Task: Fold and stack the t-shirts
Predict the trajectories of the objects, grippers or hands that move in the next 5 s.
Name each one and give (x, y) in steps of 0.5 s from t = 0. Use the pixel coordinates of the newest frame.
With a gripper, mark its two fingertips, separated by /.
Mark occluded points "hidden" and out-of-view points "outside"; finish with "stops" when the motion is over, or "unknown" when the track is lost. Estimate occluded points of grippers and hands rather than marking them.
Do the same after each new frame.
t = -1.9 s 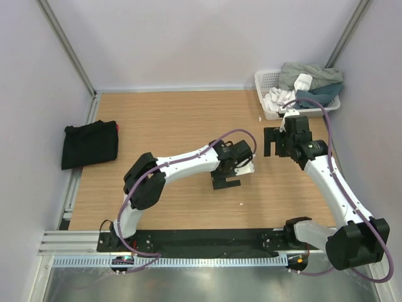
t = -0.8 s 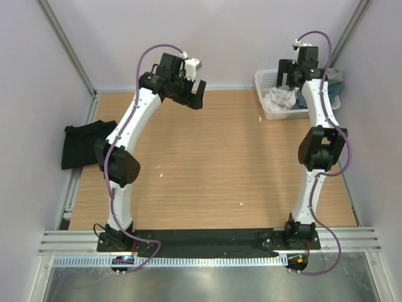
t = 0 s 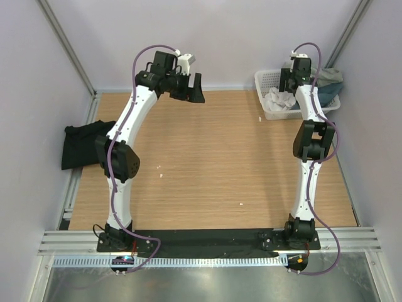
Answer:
white t-shirt: (286, 96) (286, 96) (285, 95) (266, 85) (228, 141) (220, 155) stops
robot's left gripper: (189, 98)/(204, 100) (190, 99)/(205, 102) (190, 99)/(206, 102) (158, 87)/(179, 90) (143, 88)/(165, 92) (162, 129)/(177, 133) (165, 153)/(176, 154) (173, 131)/(184, 133) (177, 125)/(187, 128) (184, 126)/(190, 127) (188, 130)/(188, 131)
robot's right gripper: (283, 89)/(299, 89) (284, 95)/(294, 94) (289, 96)/(289, 96) (258, 29)/(258, 29) (260, 63)/(282, 52) (233, 121)/(248, 112) (231, 128)/(246, 120) (233, 128)/(247, 120) (234, 128)/(248, 120) (235, 129)/(249, 120) (239, 133)/(254, 124)

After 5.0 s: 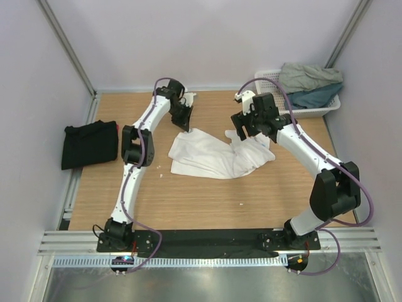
white t-shirt: (220, 155) (210, 147) (204, 158) (205, 158) (205, 158) (205, 158) (205, 158) (209, 166) stops
robot's left gripper: (189, 130)/(189, 130) (167, 107)/(167, 107) (155, 128)/(170, 138) (157, 130)/(172, 135) (157, 122)/(172, 127) (156, 123)/(172, 128) (156, 118)/(172, 123) stops
robot's right gripper: (238, 133)/(253, 124) (247, 132)/(263, 123) (245, 133)/(261, 125) (229, 118)/(242, 111) (229, 125)/(240, 120) (228, 129)/(234, 125) (232, 126)/(232, 126) (231, 151)/(235, 143) (233, 131)/(241, 126) (240, 142)/(248, 139) (245, 152)/(253, 150)

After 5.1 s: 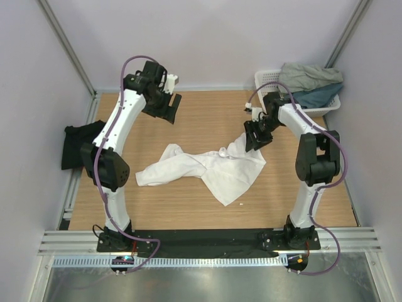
white t-shirt: (210, 169) (210, 169) (210, 169) (211, 168) (212, 167) (212, 167) (212, 167) (212, 163) (206, 123) (212, 128) (218, 142)
robot's left gripper: (157, 117)/(173, 122) (156, 117)/(173, 122) (155, 116)/(172, 122) (154, 116)/(171, 122) (160, 133)/(170, 135) (165, 144)/(172, 145) (168, 146)/(173, 146) (169, 142)/(169, 142) (145, 84)/(146, 84) (125, 91)/(126, 91) (116, 85)/(116, 86)
robot's right gripper: (246, 151)/(254, 150) (244, 151)/(251, 150) (244, 153)/(250, 152) (246, 151)/(246, 151) (244, 128)/(244, 128) (244, 128)/(244, 128) (244, 127)/(244, 127) (247, 120)/(247, 120) (263, 76)/(263, 76) (303, 72)/(303, 72) (325, 60)/(325, 60)

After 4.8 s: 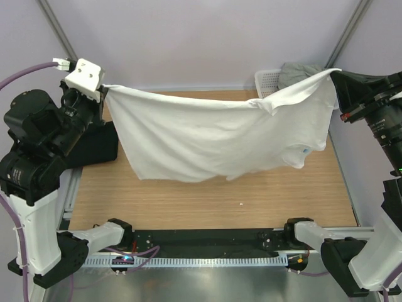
white t-shirt: (217, 132) (221, 165) (214, 163) (209, 154) (208, 151) (208, 157) (208, 161) stops
robot's left gripper: (108, 86)/(109, 86) (143, 104)/(143, 104) (157, 124)/(157, 124) (145, 109)/(145, 110) (146, 109)/(146, 109) (143, 120)/(143, 120) (143, 131)/(143, 131) (142, 138)/(142, 138) (138, 145)/(146, 148) (140, 127)/(155, 132) (156, 145)/(160, 146)
robot's right gripper: (333, 67)/(333, 67) (280, 74)/(280, 74) (253, 102)/(253, 102) (247, 92)/(247, 92) (251, 96)/(251, 96) (254, 104)/(254, 104) (255, 118)/(255, 118) (253, 132)/(253, 132) (252, 138)/(252, 138) (251, 139)/(257, 139) (222, 139)/(227, 135)

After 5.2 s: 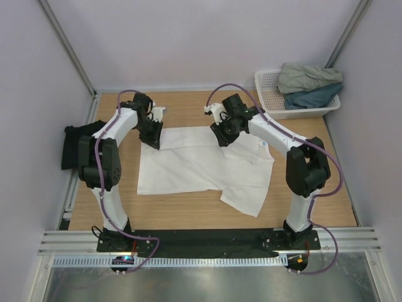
white t-shirt: (208, 164) (208, 164) (208, 164) (208, 164) (208, 164) (208, 163) (209, 162) (208, 159) (206, 155) (202, 150) (201, 150)
robot's left gripper: (157, 148)/(159, 148) (158, 152)/(159, 152) (158, 154)/(158, 155) (157, 156)/(158, 156) (154, 161)/(157, 161) (150, 172)/(152, 173) (148, 179)/(150, 179) (146, 178)/(148, 178) (143, 170)/(145, 170) (143, 160)/(145, 160) (141, 148)/(143, 149)
robot's right gripper: (220, 145)/(224, 141) (223, 153)/(227, 149) (225, 154)/(225, 154) (219, 154)/(221, 151) (232, 132)/(238, 130) (239, 131)/(244, 129) (238, 127)/(243, 126) (238, 124)/(243, 123) (233, 121)/(239, 119) (229, 117)/(235, 115) (232, 109)/(239, 107)

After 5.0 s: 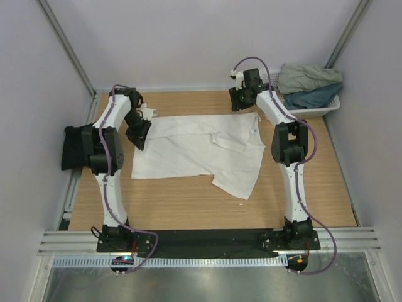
white t-shirt: (201, 150) (201, 150) (201, 150) (201, 150) (201, 150) (201, 149) (200, 148) (200, 148) (201, 148) (199, 142) (199, 138)
robot's left gripper: (141, 149)/(143, 150) (137, 132)/(153, 140) (145, 152)/(159, 164) (150, 153)/(165, 165) (147, 154)/(163, 166) (138, 161)/(153, 169) (130, 166)/(141, 171) (132, 175)/(141, 179) (137, 177)/(137, 177) (138, 154)/(138, 154) (140, 136)/(140, 136)
robot's right gripper: (232, 110)/(239, 108) (241, 126)/(248, 120) (243, 192)/(242, 177) (245, 202)/(240, 186) (245, 200)/(243, 194) (242, 190)/(242, 190) (240, 184)/(240, 184) (239, 183)/(239, 183) (240, 182)/(240, 182) (242, 139)/(242, 139) (239, 114)/(239, 114)

